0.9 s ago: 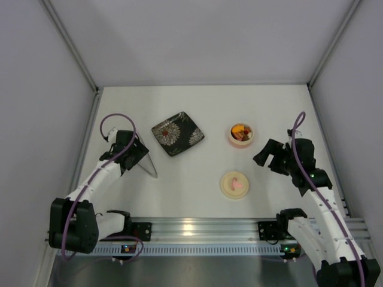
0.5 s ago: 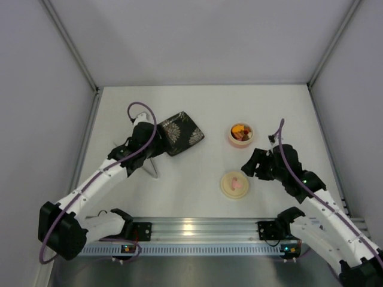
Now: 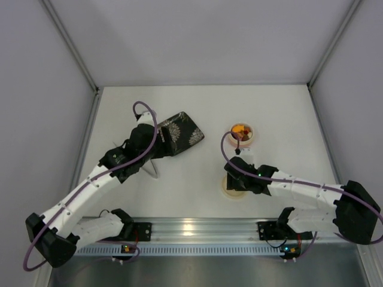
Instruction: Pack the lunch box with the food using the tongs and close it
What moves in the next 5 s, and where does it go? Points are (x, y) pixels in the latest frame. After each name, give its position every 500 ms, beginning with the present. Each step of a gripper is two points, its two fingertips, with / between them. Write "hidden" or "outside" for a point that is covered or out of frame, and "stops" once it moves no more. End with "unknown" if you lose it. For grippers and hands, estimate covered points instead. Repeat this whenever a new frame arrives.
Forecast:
cream round lid with pink handle: (235, 185) (236, 185) (238, 185) (233, 160) (243, 131) (242, 131) (241, 131) (242, 132) (242, 132) (244, 133) (246, 134)
robot's left gripper: (159, 147)/(175, 145) (154, 152)/(171, 151) (149, 154)/(166, 155) (146, 156)/(163, 157) stops
robot's right gripper: (229, 184)/(241, 184) (232, 179)/(239, 180) (235, 180)/(236, 180) (235, 155)/(236, 155) (245, 124)/(246, 125) (242, 126)/(243, 126) (241, 124)/(242, 124) (243, 125)/(243, 125) (241, 125)/(242, 125) (239, 127)/(241, 127) (238, 128)/(244, 129)

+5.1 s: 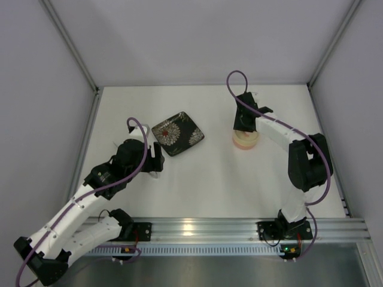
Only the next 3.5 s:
robot's right gripper: (238, 128)/(244, 129) (240, 125)/(247, 126) (244, 139)/(250, 140) (243, 137)/(249, 138) (242, 134)/(248, 135) (243, 130)/(250, 131) (243, 127)/(263, 130) (252, 138)/(273, 141)

